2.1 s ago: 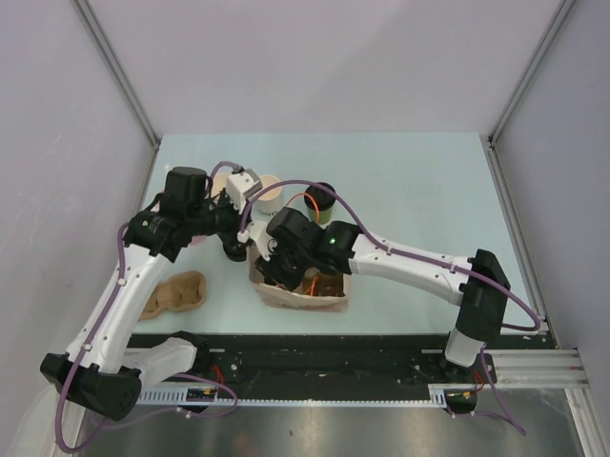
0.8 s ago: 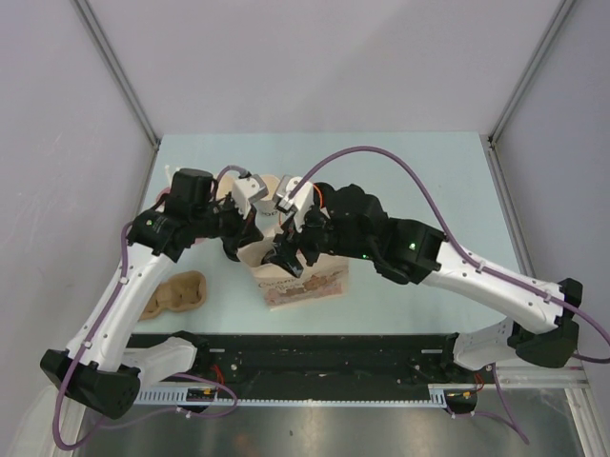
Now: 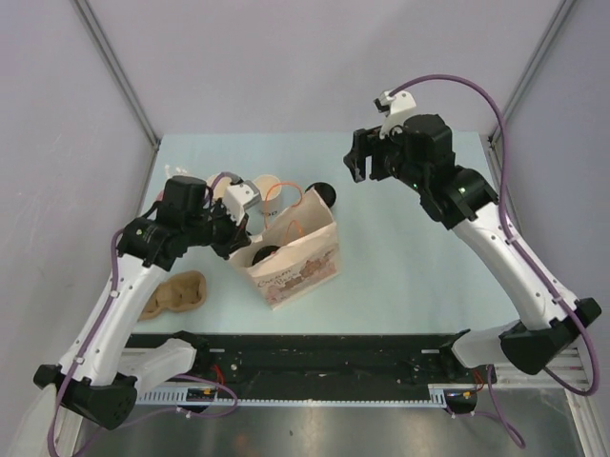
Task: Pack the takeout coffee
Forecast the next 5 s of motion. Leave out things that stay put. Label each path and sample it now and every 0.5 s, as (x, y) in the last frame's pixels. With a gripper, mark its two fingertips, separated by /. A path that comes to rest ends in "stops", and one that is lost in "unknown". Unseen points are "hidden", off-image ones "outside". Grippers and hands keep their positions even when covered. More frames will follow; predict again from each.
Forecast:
paper bag with orange handles: (287, 250) (280, 248) (274, 246) (271, 246) (271, 246) (271, 246) (271, 246) (271, 246) (271, 246) (276, 246) (285, 247)
green cup with black lid: (320, 203) (320, 203) (320, 203) (320, 203) (320, 203) (321, 203) (322, 204) (322, 201) (325, 197) (338, 190) (353, 182)
robot's left gripper: (251, 242)/(251, 242) (238, 243)/(238, 243) (231, 245)/(231, 245) (229, 246)/(229, 246) (230, 246)/(230, 246) (229, 246)/(229, 246) (229, 246)/(229, 246) (228, 246)/(228, 246) (228, 247)/(228, 247) (234, 246)/(234, 246) (242, 243)/(242, 243)
robot's right gripper: (345, 159)/(372, 149) (318, 188)/(335, 175) (310, 194)/(322, 181) (309, 206)/(319, 193) (326, 210)/(329, 191) (321, 210)/(320, 192) (321, 209)/(319, 197) (321, 205)/(321, 202) (322, 207)/(322, 206) (336, 183)/(336, 183) (351, 182)/(351, 181)

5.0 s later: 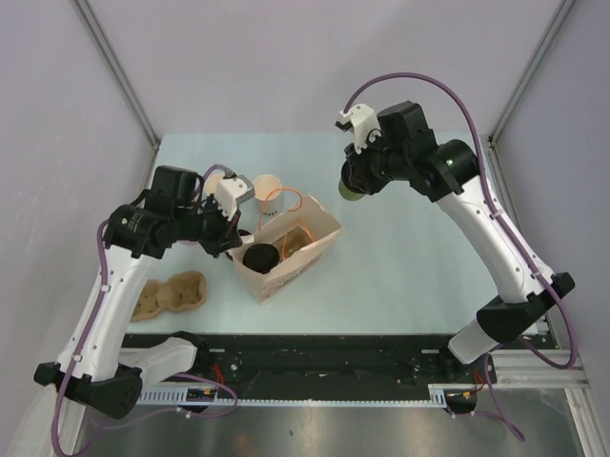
green cup with black lid: (356, 181) (327, 189) (305, 206) (297, 218) hidden hidden hidden (301, 245) hidden (301, 245) (301, 245)
robot's left gripper: (242, 242)/(242, 242) (244, 245)/(244, 245) (244, 244)/(244, 244) (243, 241)/(243, 241) (243, 238)/(243, 238) (241, 235)/(241, 235) (242, 235)/(242, 235) (242, 234)/(242, 234) (242, 235)/(242, 235) (239, 233)/(245, 239) (232, 221)/(250, 238)
robot's right gripper: (352, 180)/(352, 180) (328, 196)/(329, 196) (293, 215)/(294, 214) (293, 223)/(294, 222) (290, 237)/(290, 236) (295, 249)/(296, 248) (291, 250)/(297, 243) (281, 233)/(293, 218) (277, 214)/(292, 195) (296, 201)/(314, 182) (301, 200)/(320, 182)

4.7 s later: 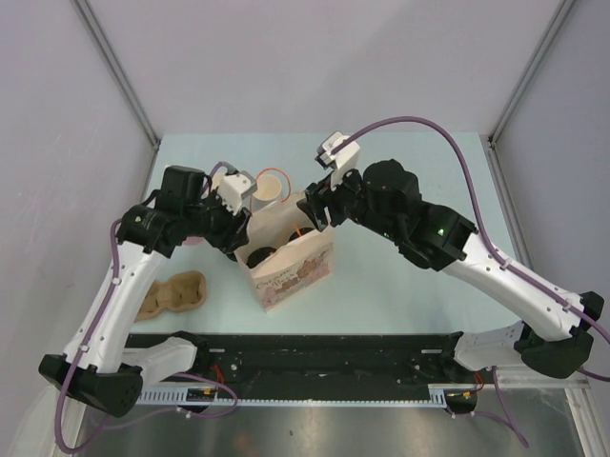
robot's left gripper: (236, 228)/(248, 240) (229, 216)/(250, 236) (213, 197)/(241, 220) (174, 176)/(198, 184) (157, 209)/(173, 211) (139, 205)/(153, 205) (149, 209)/(162, 208) (150, 208)/(161, 207) (142, 190)/(161, 191) (159, 177)/(173, 179) (162, 172)/(174, 174)
robot's right gripper: (299, 201)/(318, 183) (301, 200)/(321, 182) (301, 201)/(320, 183) (323, 200)/(343, 185) (329, 214)/(347, 199) (337, 214)/(355, 200) stops

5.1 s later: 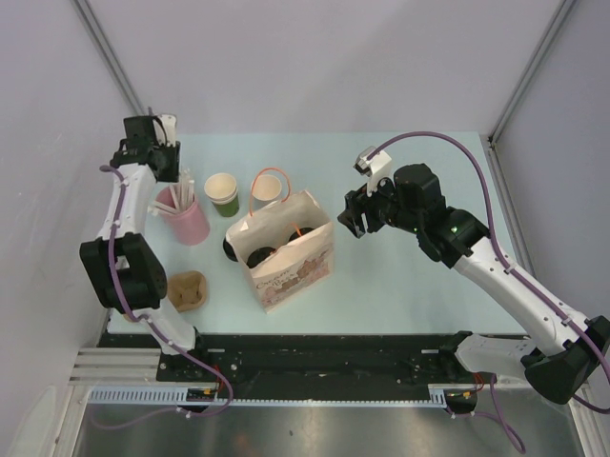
white wrapped straw: (177, 199) (176, 199) (173, 198) (160, 187) (174, 157) (193, 173) (212, 174) (281, 150) (291, 194) (290, 219) (287, 216)
robot's left gripper: (164, 175)/(176, 176) (166, 180)/(172, 180) (170, 179)/(170, 179) (147, 153)/(147, 153) (166, 131)/(166, 131) (190, 160)/(190, 160) (157, 151)/(198, 164) (140, 152)/(184, 159) (153, 168)/(192, 173) (163, 176)/(198, 180) (170, 179)/(187, 180)
robot's right gripper: (340, 216)/(357, 202) (340, 216)/(357, 202) (341, 216)/(358, 202) (340, 212)/(356, 196) (237, 200)/(256, 164) (183, 184)/(197, 160) (189, 175)/(189, 175) (268, 149)/(268, 149) (276, 186)/(276, 186) (275, 200)/(288, 179) (283, 202)/(296, 175)

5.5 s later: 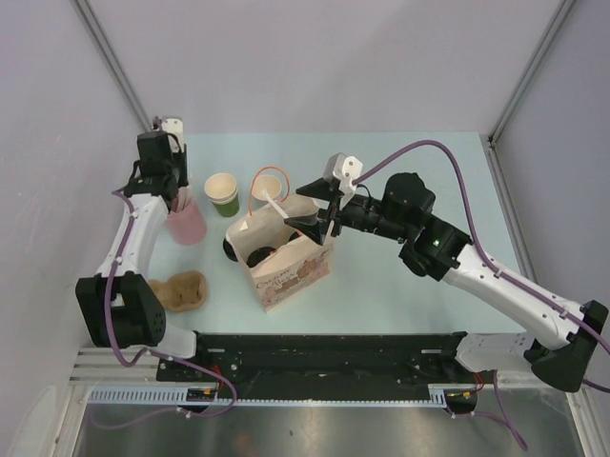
robot's left gripper: (168, 172)/(179, 173) (172, 174)/(182, 174) (170, 169)/(184, 169) (172, 177)/(186, 178) (172, 192)/(189, 194) (181, 199)/(192, 201) (166, 179)/(182, 182) (171, 174)/(183, 176) (167, 169)/(182, 170) (165, 160)/(179, 161) (166, 167)/(178, 168)
robot's right gripper: (285, 218)/(296, 191) (289, 229)/(298, 201) (288, 233)/(297, 205) (287, 238)/(296, 209) (285, 243)/(293, 214) (285, 244)/(293, 215) (285, 245)/(293, 216) (284, 247)/(291, 219) (285, 252)/(292, 223) (285, 254)/(291, 225) (285, 258)/(290, 229)

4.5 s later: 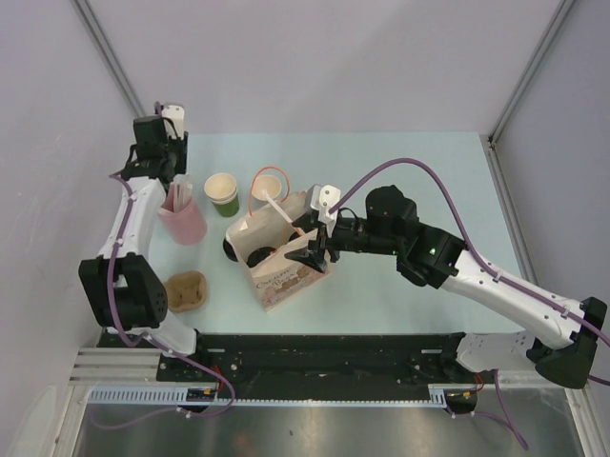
white wrapped straw: (176, 201) (176, 201) (175, 199) (176, 193) (177, 188) (181, 196) (190, 203) (231, 173) (257, 173) (246, 181) (246, 193)
robot's left gripper: (165, 159)/(179, 161) (166, 166)/(178, 168) (171, 169)/(171, 169) (152, 152)/(152, 152) (149, 126)/(149, 126) (172, 163)/(172, 163) (174, 164)/(174, 164) (135, 149)/(182, 165) (144, 160)/(187, 171) (146, 165)/(188, 175) (146, 169)/(188, 178)
robot's right gripper: (285, 254)/(291, 225) (285, 257)/(290, 229) (286, 262)/(291, 233) (283, 265)/(287, 233) (242, 242)/(251, 206) (184, 204)/(195, 166) (173, 196)/(173, 196) (215, 182)/(215, 182) (286, 185)/(286, 185) (252, 174)/(252, 174) (253, 195)/(253, 195)

